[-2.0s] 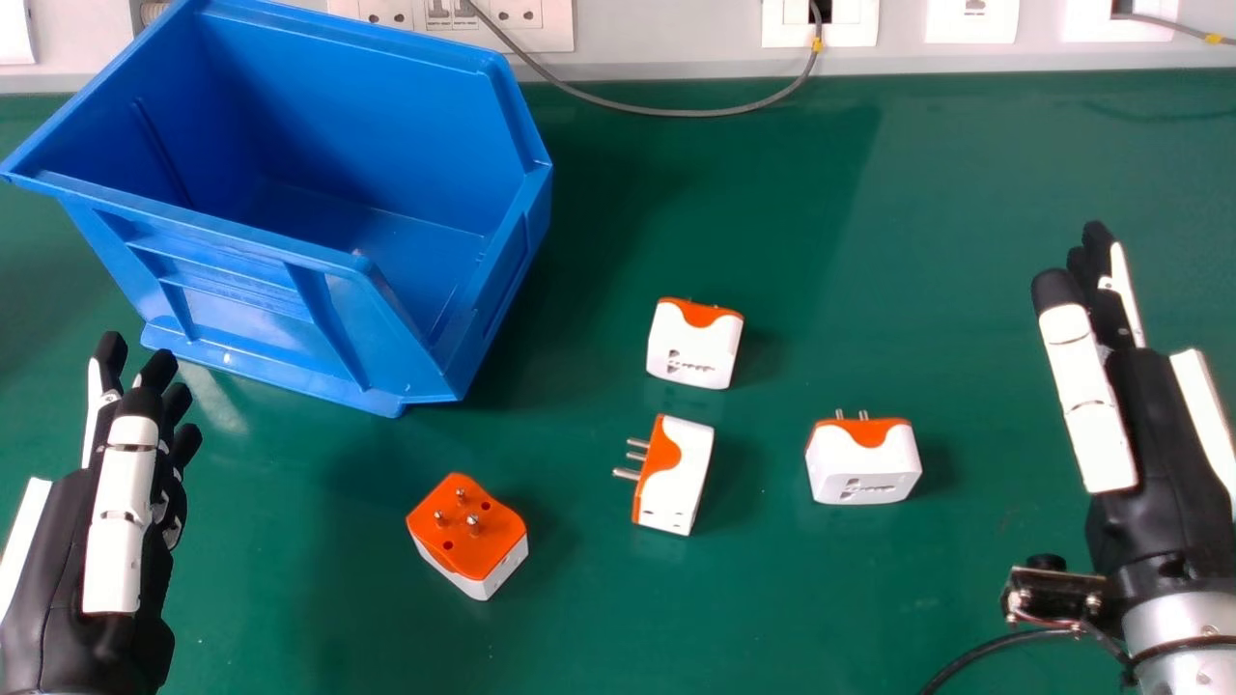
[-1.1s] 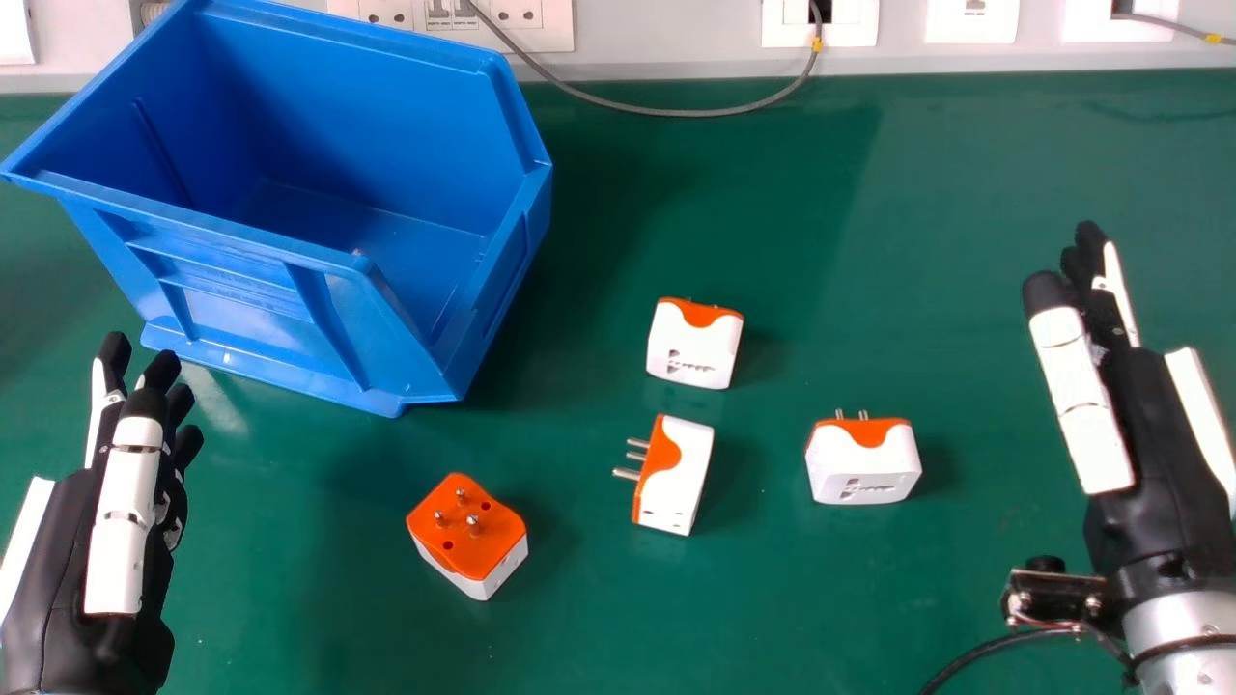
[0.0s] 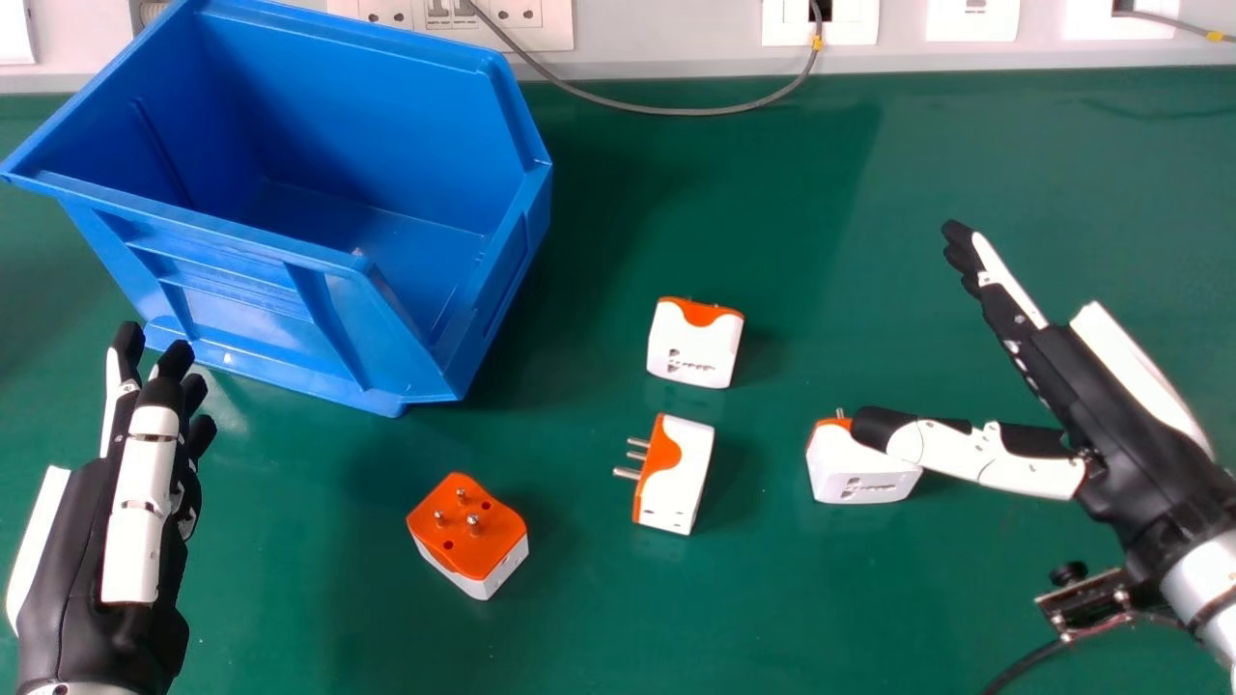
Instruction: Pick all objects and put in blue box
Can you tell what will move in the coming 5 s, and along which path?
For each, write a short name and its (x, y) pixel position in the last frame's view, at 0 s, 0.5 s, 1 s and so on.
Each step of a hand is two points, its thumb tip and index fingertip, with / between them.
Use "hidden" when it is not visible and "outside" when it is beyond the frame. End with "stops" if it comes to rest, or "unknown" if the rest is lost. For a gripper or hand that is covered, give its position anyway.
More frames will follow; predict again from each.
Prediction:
right robot hand: (859, 425)/(952, 230) (863, 459)/(917, 268) (866, 494)/(883, 307) (869, 529)/(848, 346) (878, 533)/(841, 356) (876, 535)/(829, 364) (858, 537)/(808, 371) (848, 540)/(796, 376) (850, 538)/(798, 377) (856, 538)/(802, 379) (862, 537)/(806, 380)

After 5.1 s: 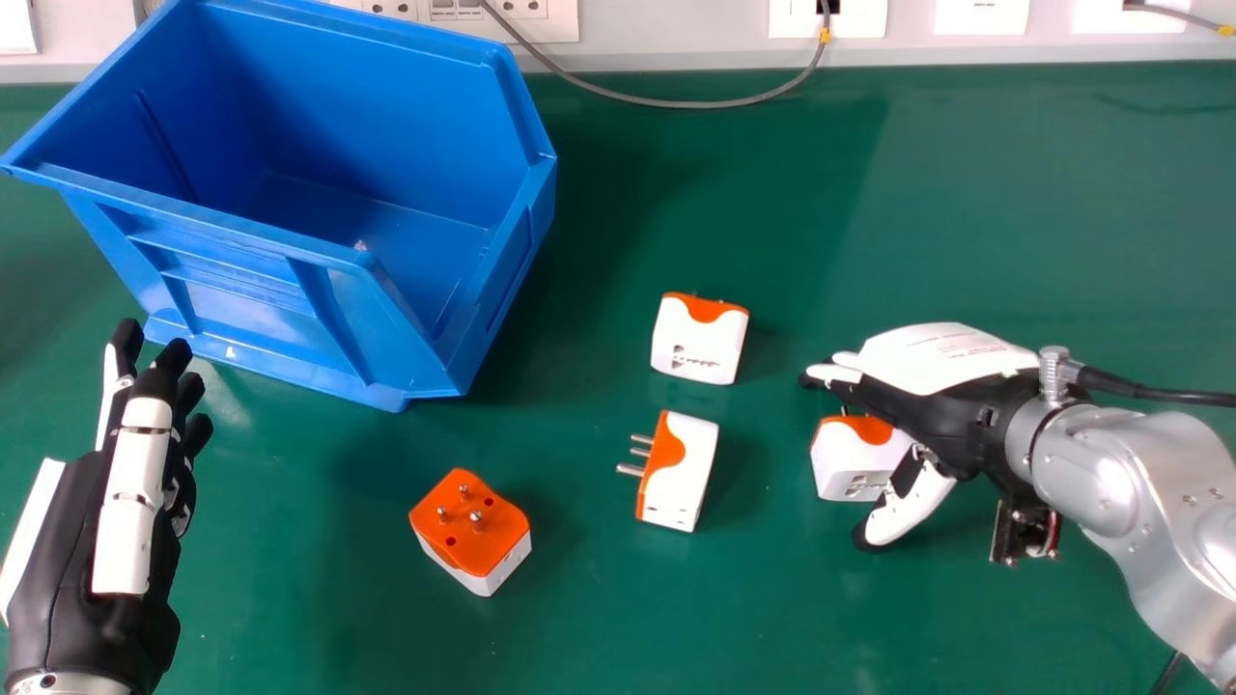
white and orange plug adapter: (863, 458) (861, 451) (861, 446) (869, 445) (875, 422) (851, 359) (758, 261) (666, 164) (545, 158) (423, 152) (403, 161)
right robot hand: (863, 537)/(807, 380) (876, 510)/(827, 392) (890, 492)/(846, 402) (903, 502)/(864, 398) (905, 483)/(873, 376) (868, 427)/(847, 317) (774, 334)/(755, 213) (680, 241)/(662, 108) (566, 234)/(540, 105) (452, 226)/(417, 102) (436, 232)/(398, 112)

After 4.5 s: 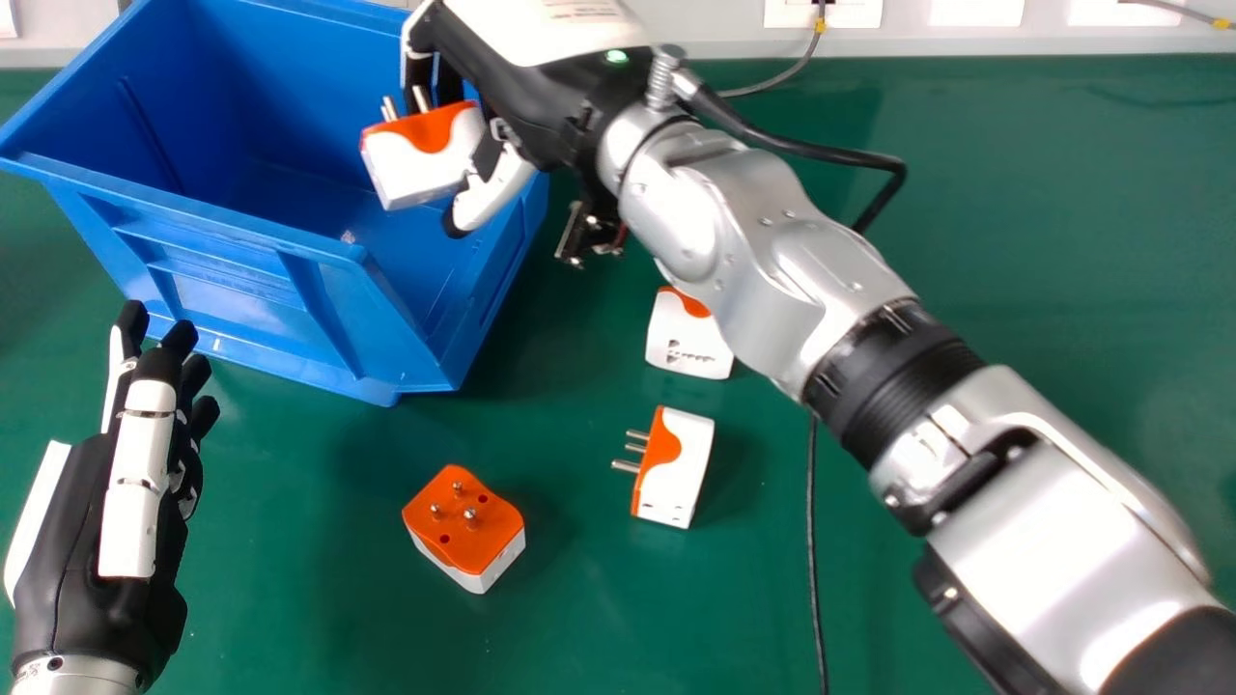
white and orange plug adapter: (423, 152) (403, 161) (382, 170) (382, 223) (339, 223) (281, 180) (292, 187) stops
right robot hand: (452, 226)/(417, 102) (436, 232)/(398, 112) (421, 237)/(379, 122) (420, 231)/(345, 78) (416, 220)/(316, 34) (404, 188)/(313, 3) (441, 178)/(396, 0) (591, 215)/(587, 0) (733, 254)/(732, 0) (776, 317)/(729, 39) (798, 352)/(694, 135)

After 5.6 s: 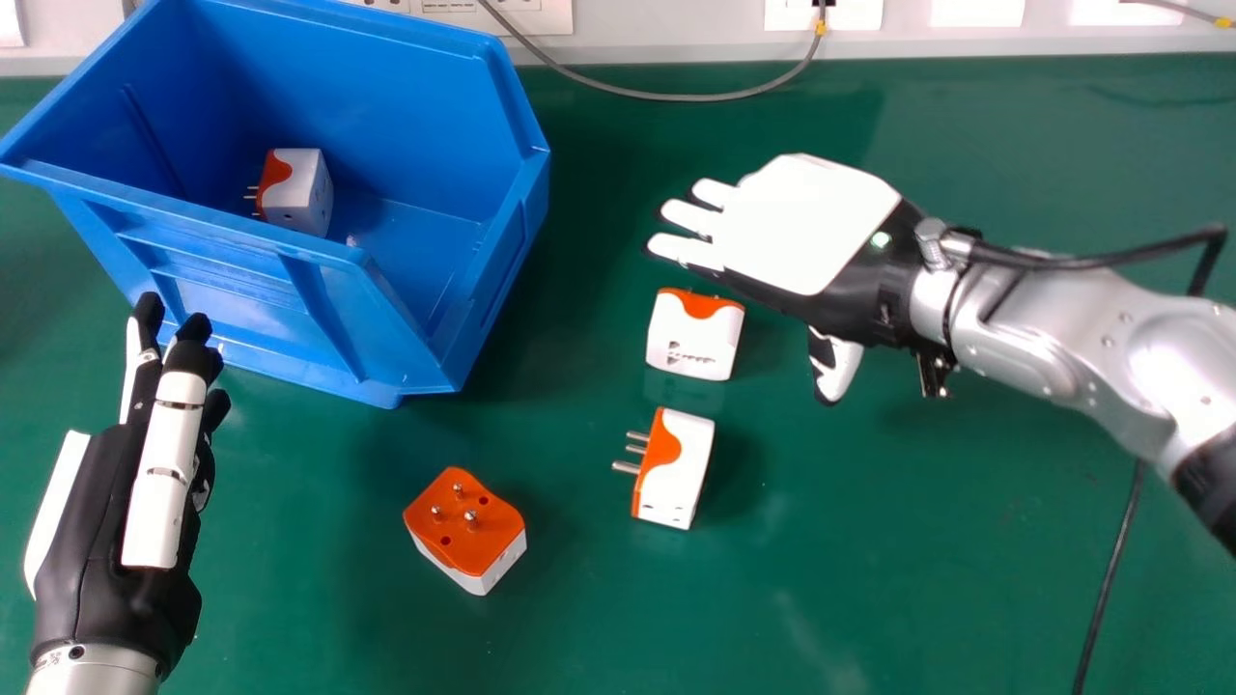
right robot hand: (825, 394)/(651, 251) (778, 359)/(603, 255) (753, 347)/(584, 274) (761, 359)/(601, 299) (761, 367)/(607, 312) (761, 378)/(613, 325) (765, 383)/(621, 331) (759, 382)/(631, 332) (747, 379)/(642, 331) (738, 376)/(651, 330) (737, 376)/(654, 329)

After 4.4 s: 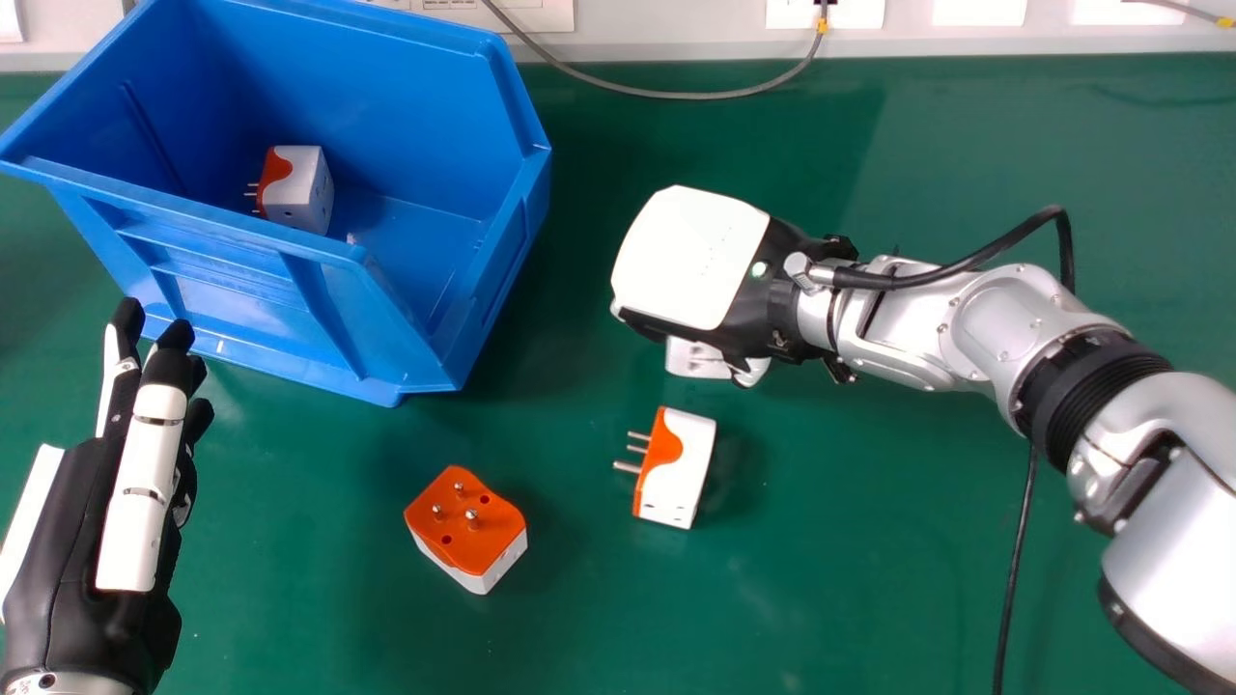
white and orange plug adapter: (709, 336) (715, 337) (722, 337) (700, 333) (639, 320) stops
right robot hand: (738, 376)/(651, 330) (737, 376)/(654, 329) (736, 376)/(657, 329) (727, 361)/(654, 309) (707, 324)/(646, 264) (707, 317)/(656, 257) (705, 330)/(653, 268) (738, 340)/(611, 258) (735, 330)/(556, 222) (724, 353)/(547, 250) (725, 383)/(548, 302)

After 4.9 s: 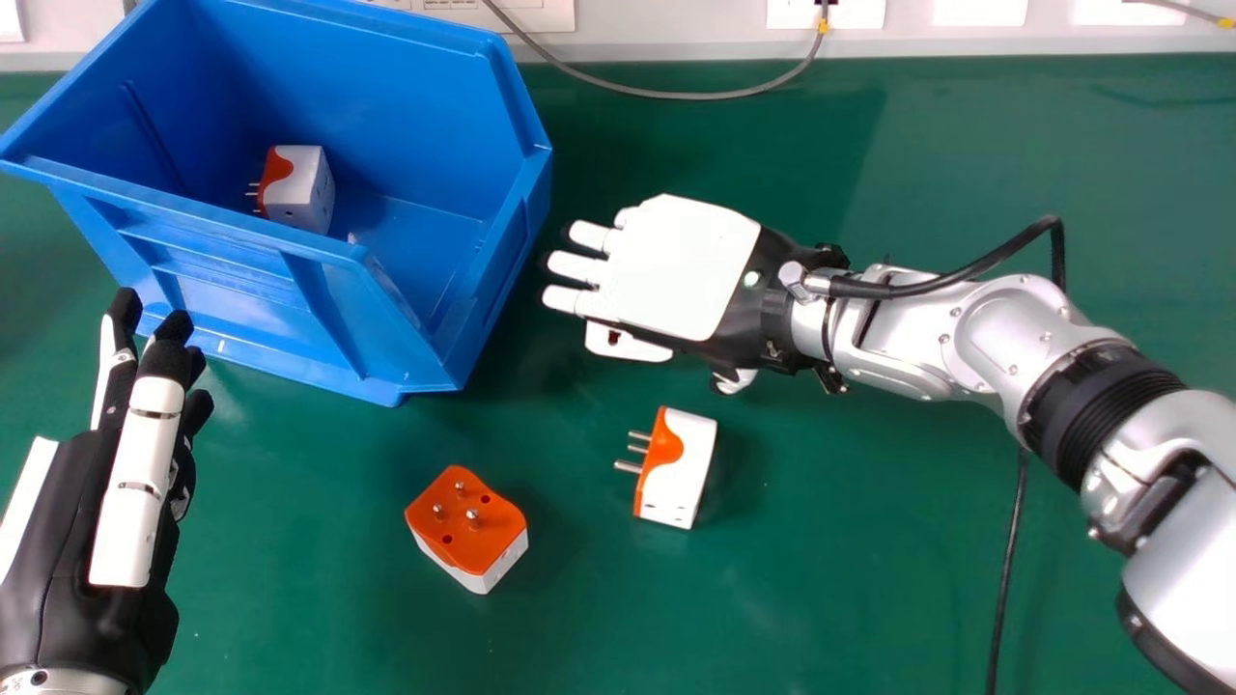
white and orange plug adapter: (631, 320) (631, 320) (631, 320) (631, 320) (631, 320) (631, 320) (643, 322) (662, 330) (680, 337) stops
left robot hand: (178, 320)/(126, 297) (174, 323)/(122, 300) (170, 325)/(119, 302) (170, 346)/(117, 312) (174, 378)/(116, 326) (185, 384)/(124, 328) (185, 390)/(120, 334) (187, 397)/(117, 339) (189, 404)/(113, 344) stops
right robot hand: (724, 384)/(547, 301) (729, 379)/(553, 306) (734, 375)/(559, 311) (734, 375)/(560, 317) (730, 378)/(556, 324) (726, 380)/(568, 330) (718, 376)/(587, 324) (707, 378)/(602, 328) (696, 380)/(618, 331) (683, 376)/(626, 321) (670, 369)/(630, 303)

